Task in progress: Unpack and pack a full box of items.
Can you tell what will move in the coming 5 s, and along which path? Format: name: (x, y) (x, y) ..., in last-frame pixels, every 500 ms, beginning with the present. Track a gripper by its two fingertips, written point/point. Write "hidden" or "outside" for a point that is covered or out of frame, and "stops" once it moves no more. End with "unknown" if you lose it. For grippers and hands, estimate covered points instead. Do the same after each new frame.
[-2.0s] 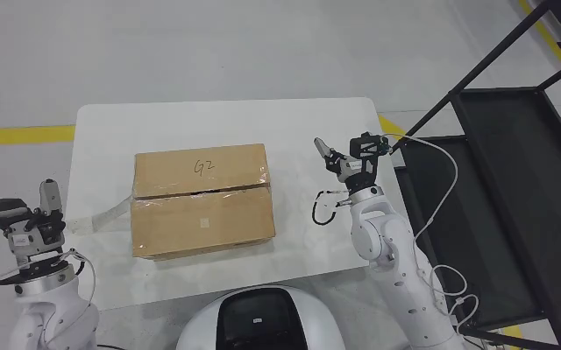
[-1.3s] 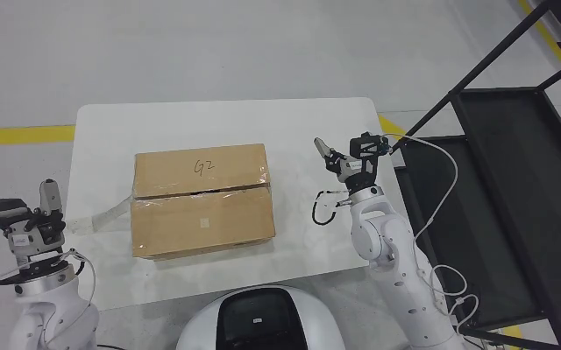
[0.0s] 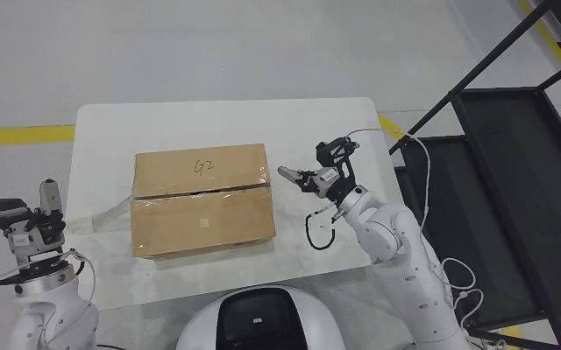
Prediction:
cardboard box: (202, 201) (202, 201) (202, 201) (202, 201) (200, 203) (194, 204) (192, 199) (191, 194) stops
robot's right gripper: (276, 173)/(317, 146) (278, 166)/(300, 159) (268, 159)/(278, 163) (263, 162)/(271, 169) (259, 170)/(264, 175) (250, 152)/(253, 154) (231, 133)/(239, 130) (212, 123)/(230, 120) (212, 111)/(233, 116) (214, 118)/(231, 121) (234, 155)/(248, 148)

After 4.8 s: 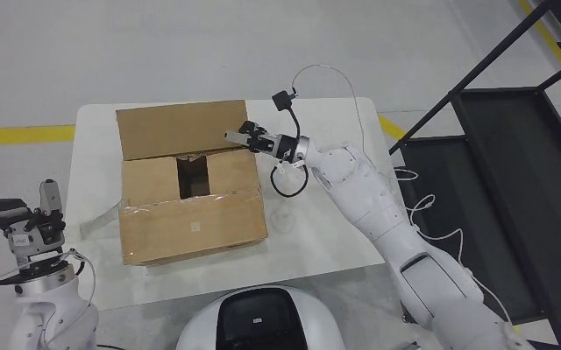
cardboard box: (191, 194) (191, 195) (191, 195) (191, 195) (191, 196) (190, 197) (190, 198) (189, 205) (192, 209) stops
robot's left gripper: outside/(53, 183) outside/(53, 183) outside/(53, 183) outside/(53, 183) outside/(53, 183) outside/(53, 183) outside/(53, 183) outside/(53, 183) outside/(53, 183) outside/(53, 183) outside/(7, 225)
robot's right gripper: (227, 136)/(239, 129) (244, 177)/(260, 166) (238, 200)/(251, 181) (235, 195)/(251, 179) (236, 219)/(244, 198) (237, 252)/(240, 221) (229, 277)/(230, 248) (225, 284)/(225, 266) (214, 278)/(214, 278) (210, 282)/(210, 282) (207, 277)/(207, 277)

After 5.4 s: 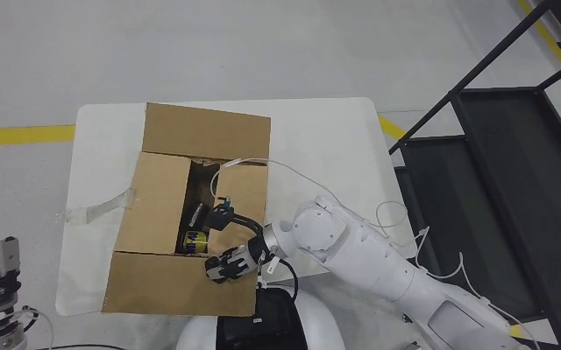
cardboard box: (195, 210) (197, 194) (204, 173) (204, 173) (204, 173) (204, 173) (204, 173) (204, 173) (197, 175) (190, 176) (188, 176)
blue and yellow spray can: (209, 243) (212, 229) (218, 208) (218, 208) (218, 208) (218, 208) (218, 208) (218, 208) (213, 209) (206, 210) (204, 210)
small black cylinder: (200, 216) (201, 204) (207, 185) (207, 185) (207, 185) (207, 185) (207, 185) (207, 185) (201, 186) (194, 187) (193, 187)
robot's right gripper: (205, 277)/(205, 277) (212, 263)/(212, 263) (218, 234)/(219, 233) (227, 216)/(227, 215) (189, 212)/(214, 187) (188, 216)/(219, 184) (159, 165)/(191, 167) (165, 155)/(194, 164) (161, 165)/(189, 174) (158, 160)/(181, 169) (140, 168)/(154, 173)

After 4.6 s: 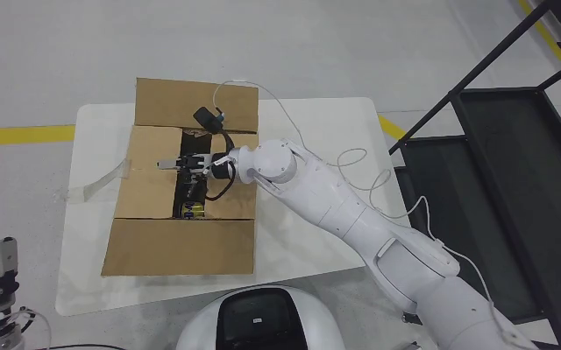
robot's left gripper: outside/(12, 242) outside/(12, 242) outside/(12, 242) outside/(12, 242) outside/(12, 242) outside/(22, 234) (59, 185)/(115, 204) (107, 168)/(145, 177) (107, 169)/(145, 177) (63, 168)/(106, 172) (41, 170)/(80, 168)
robot's right gripper: (155, 162)/(180, 170) (135, 166)/(147, 170) (96, 164)/(106, 163) (70, 170)/(79, 168) (83, 182)/(96, 179) (62, 155)/(74, 154) (148, 102)/(155, 104) (224, 90)/(235, 92) (225, 90)/(235, 92) (211, 91)/(223, 92) (238, 89)/(242, 91)

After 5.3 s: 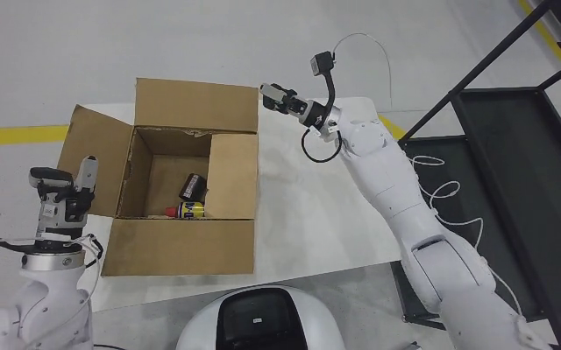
robot's left gripper: (53, 162)/(95, 161) (103, 145)/(142, 143) (124, 145)/(162, 138) (150, 150)/(179, 140) (174, 167)/(200, 153) (192, 167)/(224, 152) (211, 166)/(240, 152) (216, 160)/(236, 151) (224, 150)/(242, 148) (214, 155)/(234, 149) (220, 164)/(242, 157)
robot's right gripper: (264, 87)/(263, 92) (320, 94)/(307, 103) (342, 90)/(323, 102) (342, 90)/(323, 102) (342, 90)/(323, 102) (342, 90)/(323, 102) (342, 90)/(323, 102) (342, 90)/(323, 102) (342, 90)/(323, 102) (404, 81)/(366, 92) (394, 81)/(358, 93)

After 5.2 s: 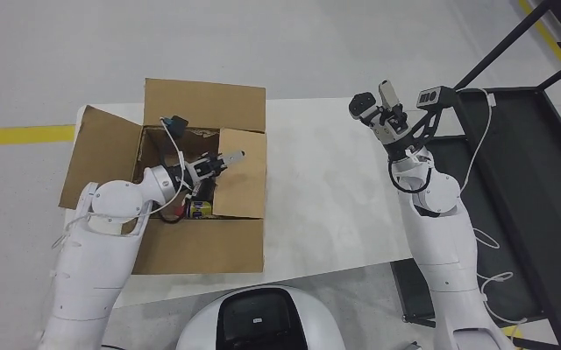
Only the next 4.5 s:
robot's left gripper: (223, 160)/(244, 154) (231, 151)/(251, 152) (257, 145)/(279, 146) (276, 145)/(299, 140) (281, 152)/(308, 145) (280, 158)/(309, 150) (273, 143)/(298, 134) (193, 131)/(201, 124) (134, 147)/(126, 136) (111, 145)/(91, 137)
robot's right gripper: (388, 83)/(355, 95) (389, 83)/(355, 94) (389, 83)/(355, 94) (389, 83)/(355, 94) (389, 83)/(355, 94) (389, 83)/(355, 94) (389, 83)/(355, 94) (352, 95)/(333, 106) (279, 131)/(300, 131) (256, 143)/(287, 134)

